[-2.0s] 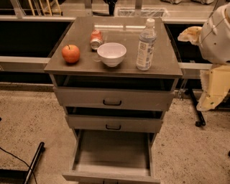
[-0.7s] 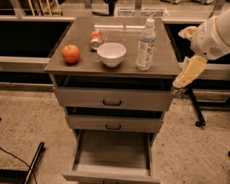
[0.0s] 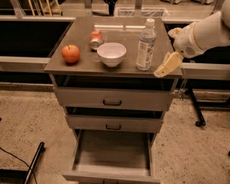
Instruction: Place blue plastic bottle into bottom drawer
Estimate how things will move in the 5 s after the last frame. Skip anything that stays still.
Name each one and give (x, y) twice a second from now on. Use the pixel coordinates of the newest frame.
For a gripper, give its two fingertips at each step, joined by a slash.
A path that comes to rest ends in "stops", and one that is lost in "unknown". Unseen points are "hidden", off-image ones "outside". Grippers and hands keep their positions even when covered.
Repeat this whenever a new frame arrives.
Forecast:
clear plastic water bottle: (146, 46) (146, 46) (146, 46) (146, 46) (144, 45) (143, 44) (143, 45) (149, 51) (148, 62) (142, 74) (128, 105)
robot gripper with yellow fingers: (156, 75)/(169, 33) (151, 71)/(167, 34) (148, 66)/(164, 32) (145, 61)/(159, 31) (143, 56)/(153, 33) (141, 53)/(148, 35) (141, 54)/(148, 37) (147, 61)/(156, 44) (146, 72)/(154, 54) (141, 84)/(149, 67) (128, 113)/(134, 97)

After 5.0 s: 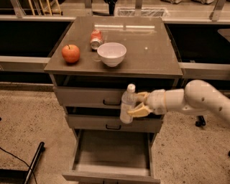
clear plastic water bottle: (128, 105) (126, 112) (120, 123) (112, 135) (105, 147) (105, 147) (105, 144) (102, 146) (99, 148) (98, 150) (97, 152)
robot gripper with yellow fingers: (128, 113)/(134, 97) (126, 120)/(130, 104) (120, 130)/(124, 115) (112, 142)/(116, 127) (105, 153)/(108, 140) (104, 154)/(108, 140) (105, 151)/(109, 138) (101, 152)/(104, 139) (99, 154)/(101, 141) (98, 157)/(100, 144) (98, 160)/(101, 143)

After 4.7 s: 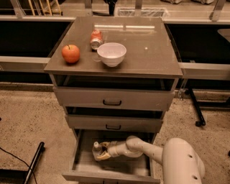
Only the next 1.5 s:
clear plastic water bottle: (97, 151) (97, 153) (98, 155) (98, 156)
robot gripper with yellow fingers: (97, 158)/(100, 145) (99, 161)/(102, 142) (100, 164)/(104, 139) (101, 166)/(105, 137)

